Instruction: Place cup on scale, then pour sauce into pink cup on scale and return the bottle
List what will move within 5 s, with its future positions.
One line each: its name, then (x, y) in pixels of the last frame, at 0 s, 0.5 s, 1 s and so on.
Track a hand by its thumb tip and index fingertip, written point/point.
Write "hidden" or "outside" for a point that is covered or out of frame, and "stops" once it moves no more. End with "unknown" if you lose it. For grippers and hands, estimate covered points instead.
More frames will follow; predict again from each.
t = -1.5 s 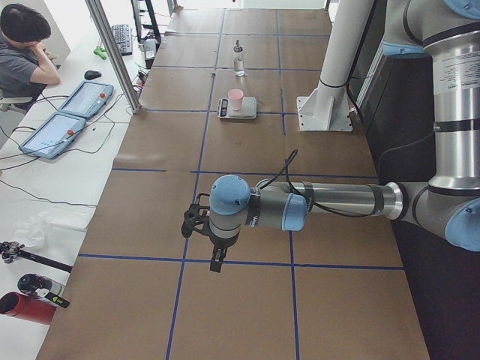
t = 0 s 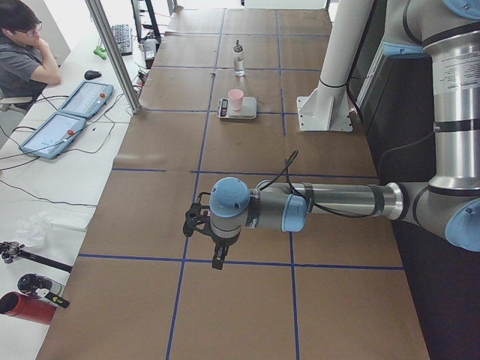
human hand: (33, 40)/(36, 31) (33, 39)/(39, 29) (33, 37)/(40, 28) (32, 36)/(38, 28) (28, 38)/(31, 31) (25, 39)/(23, 34) (26, 41)/(27, 34) (27, 41)/(31, 35) stops

